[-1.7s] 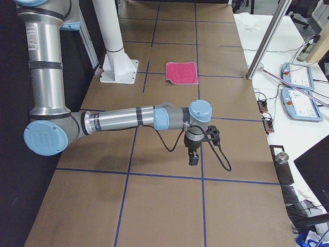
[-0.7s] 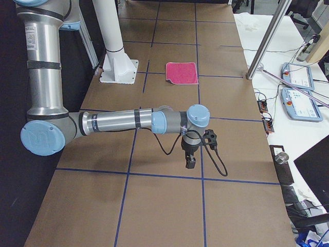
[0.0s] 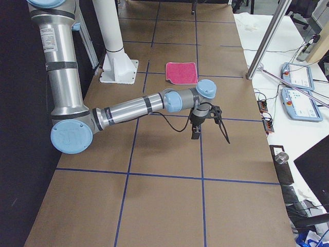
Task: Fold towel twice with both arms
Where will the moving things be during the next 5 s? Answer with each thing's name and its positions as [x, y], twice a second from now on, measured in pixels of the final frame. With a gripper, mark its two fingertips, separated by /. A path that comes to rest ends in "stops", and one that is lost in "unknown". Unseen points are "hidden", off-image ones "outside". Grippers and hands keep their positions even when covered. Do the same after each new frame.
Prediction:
robot's left gripper: [191, 8]/[191, 14] [188, 28]/[189, 34] [179, 40]/[182, 46] [173, 48]/[178, 54] [168, 54]/[175, 60] [167, 58]/[174, 63] [167, 59]/[173, 65] [167, 59]/[173, 65] [167, 60]/[172, 64] [169, 62]/[170, 63] [169, 63]/[169, 63]
robot's right gripper: [192, 125]/[193, 139] [193, 100]/[192, 112] [187, 84]/[184, 94] [180, 73]/[175, 82] [181, 71]/[174, 78] [177, 73]/[171, 80] [173, 75]/[167, 82] stops

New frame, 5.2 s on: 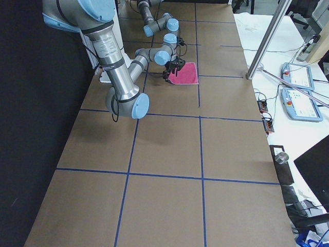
pink and grey towel: [181, 73] [181, 73] [181, 73] [182, 73] [182, 73] [182, 73] [180, 73] [178, 73] [176, 73] [173, 73] [173, 73]
robot's left gripper: [169, 63]/[169, 63] [169, 62]/[169, 62] [169, 62]/[169, 62] [169, 62]/[169, 62] [169, 62]/[169, 62] [169, 62]/[169, 62] [167, 59]/[167, 59] [164, 58]/[164, 58] [161, 56]/[161, 56] [158, 56]/[158, 56] [158, 56]/[158, 57]
robot's right gripper: [173, 74]/[167, 81] [173, 76]/[167, 84] [172, 76]/[166, 84] [171, 78]/[167, 83] [169, 80]/[169, 80] [169, 80]/[169, 81] [168, 77]/[168, 77] [164, 75]/[164, 75] [159, 74]/[159, 75] stops

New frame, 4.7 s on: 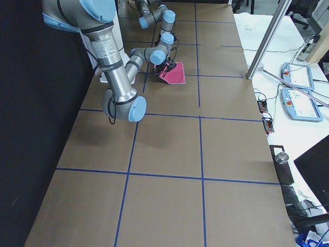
robot's left gripper: [158, 56]/[158, 57] [159, 56]/[159, 56] [161, 56]/[161, 56] [165, 57]/[165, 57] [166, 58]/[166, 58] [168, 58]/[168, 58] [170, 58]/[170, 58] [172, 57]/[172, 57] [173, 57]/[173, 58] [175, 58]/[175, 59] [176, 59]/[176, 59]
robot's right gripper: [157, 76]/[157, 76] [159, 77]/[159, 77] [162, 76]/[162, 77] [164, 79]/[164, 79] [166, 80]/[166, 80] [169, 79]/[169, 79] [172, 79]/[172, 79] [174, 77]/[174, 77] [176, 78]/[175, 78] [176, 81]/[176, 81] [177, 81]/[177, 81]

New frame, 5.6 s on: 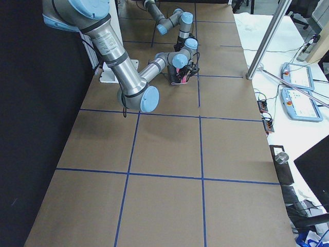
robot's left gripper: [178, 59]/[179, 59] [183, 54]/[189, 57] [186, 46]/[191, 51] [181, 47]/[184, 52] [172, 54]/[175, 59] [171, 55]/[174, 60] [171, 56]/[174, 61] [171, 57]/[175, 62] [171, 58]/[175, 63] [169, 59]/[172, 64] [168, 61]/[171, 65]
robot's right gripper: [182, 80]/[179, 82] [192, 79]/[185, 86] [200, 82]/[194, 90] [201, 90]/[197, 100] [204, 109]/[203, 120] [210, 135]/[212, 149] [209, 160]/[212, 177] [207, 164]/[209, 183] [203, 161]/[204, 179] stops

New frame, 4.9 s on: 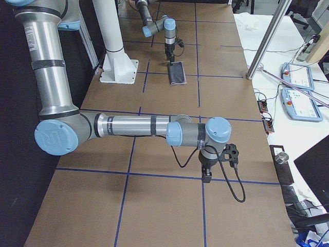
robot's left gripper: [168, 60]/[171, 65] [168, 62]/[170, 65] [169, 64]/[169, 64] [169, 63]/[169, 63] [172, 62]/[172, 63] [174, 67]/[174, 68] [175, 74]/[175, 74] [175, 79]/[175, 79] [174, 81]/[174, 81] [175, 81]/[173, 82] [178, 73]/[171, 80]

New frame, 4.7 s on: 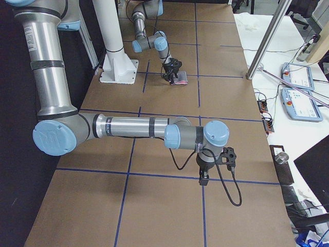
robot's left gripper: [176, 79]/[172, 83] [178, 64]/[170, 71] [181, 42]/[175, 48] [188, 20]/[185, 25] [194, 5]/[190, 10] [195, 2]/[193, 6] [191, 2]/[188, 6] outside/[187, 1] outside outside outside
robot's right gripper: [201, 163]/[201, 181] [202, 162]/[202, 180] [203, 160]/[204, 178] [205, 156]/[206, 174] [203, 153]/[204, 171] [190, 151]/[190, 169] [189, 149]/[191, 166] [190, 144]/[191, 161] [188, 146]/[189, 163] [186, 148]/[186, 165] [186, 148]/[186, 165]

